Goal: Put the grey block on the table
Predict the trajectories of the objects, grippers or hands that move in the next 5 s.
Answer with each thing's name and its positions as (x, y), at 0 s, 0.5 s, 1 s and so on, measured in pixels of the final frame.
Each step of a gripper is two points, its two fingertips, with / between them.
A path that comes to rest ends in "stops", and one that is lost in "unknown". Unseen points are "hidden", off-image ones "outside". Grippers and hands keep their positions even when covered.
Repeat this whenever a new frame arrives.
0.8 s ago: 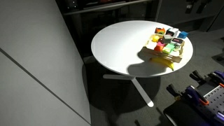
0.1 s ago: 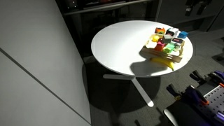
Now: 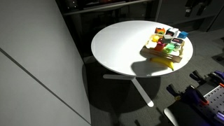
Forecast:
grey block: (167, 39) (167, 39) (167, 39) (167, 39) (167, 39) (167, 39) (167, 39) (168, 39) (168, 40) (166, 37) (164, 34)
robot gripper: (187, 16)/(198, 15) (183, 22)/(195, 20) (178, 27)/(192, 25) (172, 32)/(185, 28) (166, 36)/(179, 32) (163, 41)/(175, 36) (163, 43)/(175, 37) (164, 42)/(173, 38) (165, 41)/(170, 38) (164, 37)/(169, 35) (161, 33)/(166, 32)

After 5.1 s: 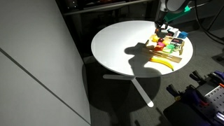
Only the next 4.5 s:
grey block: (162, 33) (158, 36) (159, 42) (162, 47) (166, 51) (163, 54) stops
robot gripper: (159, 33)/(165, 31) (155, 36)/(160, 34) (157, 41)/(161, 39) (161, 46)/(164, 43) (165, 51)/(167, 48) (165, 53)/(170, 49) (168, 50)/(171, 46) (172, 45)/(171, 41) (174, 40)/(168, 35) (173, 35)/(170, 30)

